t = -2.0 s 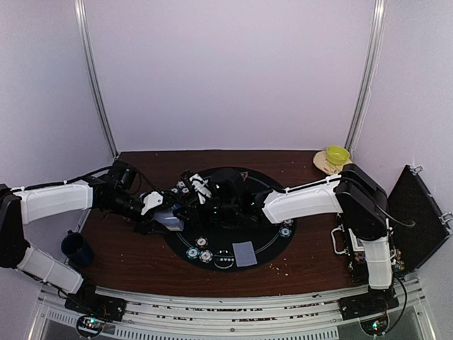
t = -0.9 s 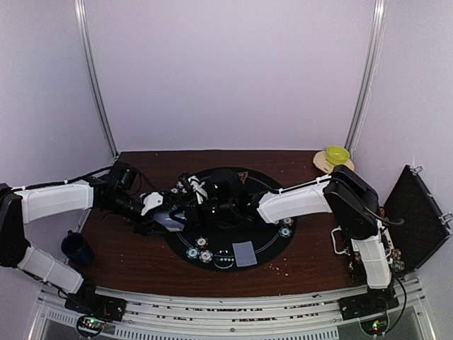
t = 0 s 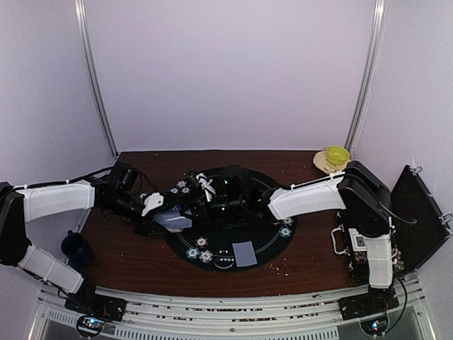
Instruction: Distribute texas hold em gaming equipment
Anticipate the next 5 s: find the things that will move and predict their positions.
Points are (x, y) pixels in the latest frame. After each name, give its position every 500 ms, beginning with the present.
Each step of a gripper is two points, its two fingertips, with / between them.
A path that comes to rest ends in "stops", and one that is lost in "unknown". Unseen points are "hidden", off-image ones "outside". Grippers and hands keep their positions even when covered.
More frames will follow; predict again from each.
blue-backed playing card: (177, 219) (186, 220) (216, 221) (241, 233) (244, 239) (243, 244) (243, 248) (244, 251) stops
right gripper: (180, 212)/(181, 215) (189, 212)/(190, 214) (222, 216)/(222, 218) (248, 231)/(249, 233) (251, 240)/(251, 243) (250, 245)/(250, 247) (249, 248)/(249, 250) (247, 249)/(247, 251) (245, 249)/(245, 252) (246, 241)/(244, 253) (237, 216)/(232, 238)

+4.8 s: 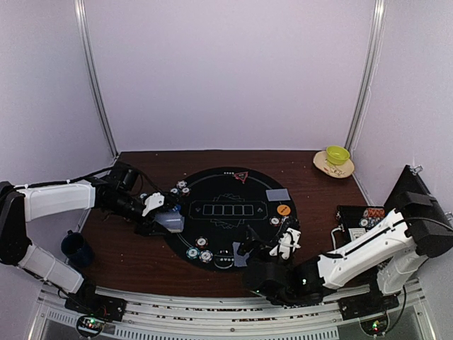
blue-backed playing card: (168, 220) (168, 220) (168, 220) (168, 220) (169, 219) (173, 218) (178, 217) (202, 200) (235, 187) (264, 193) (278, 194)
right gripper: (248, 226)/(240, 251) (220, 201)/(219, 219) (178, 214)/(180, 219) (169, 215)/(172, 220) (170, 216)/(171, 219) (176, 214)/(178, 216) (183, 212)/(184, 214) (208, 195)/(208, 198) (240, 182)/(241, 184) (268, 187)/(269, 188) (281, 188)/(281, 189)

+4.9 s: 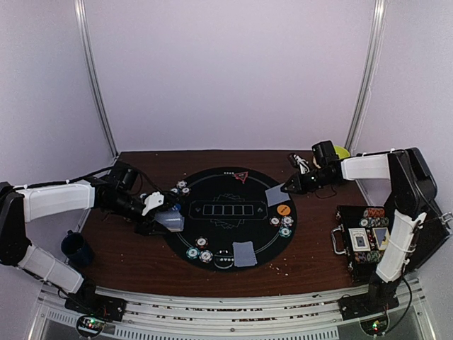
right gripper: (280, 188)/(281, 190) (282, 185)/(282, 186) (282, 187)/(282, 188) (282, 187)/(283, 189) (284, 185)/(285, 189) (285, 171)/(287, 176) (275, 162)/(279, 169) (211, 199)/(214, 205) (183, 212)/(186, 218) (171, 217)/(174, 222) (171, 220)/(173, 223)

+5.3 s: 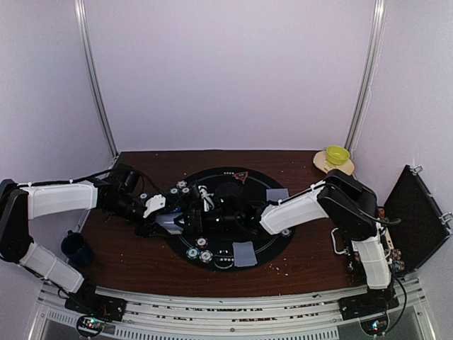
ace of spades card: (170, 221) (173, 221) (182, 215) (194, 206) (217, 189) hidden hidden (194, 206) stops
right gripper: (173, 220)/(174, 222) (180, 220)/(180, 222) (190, 213)/(191, 215) (203, 204)/(204, 206) (219, 188)/(220, 190) (210, 190)/(211, 192) (201, 200)/(202, 202) (198, 207)/(198, 209) stops

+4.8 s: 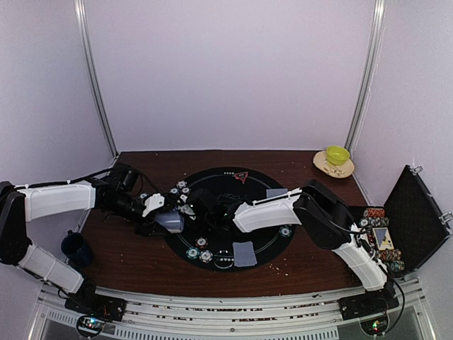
blue-backed playing card: (168, 220) (168, 220) (168, 220) (168, 220) (168, 220) (168, 220) (168, 220) (170, 220) (173, 220) (183, 216) (204, 200)
right gripper: (196, 209)/(197, 211) (198, 211)/(197, 207) (203, 209)/(200, 204) (193, 203)/(200, 212) (176, 213)/(181, 220) (168, 219)/(172, 223) (170, 219)/(171, 221) (175, 219)/(176, 221) (181, 218)/(181, 220) (192, 213)/(192, 215) (211, 198)/(212, 200)

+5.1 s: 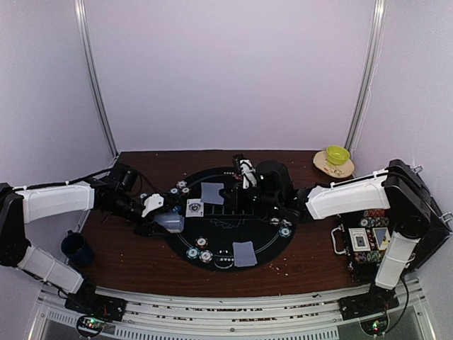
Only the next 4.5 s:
right gripper: (219, 191)/(219, 193) (225, 193)/(226, 195) (212, 199)/(213, 201) (208, 206)/(209, 208) stops

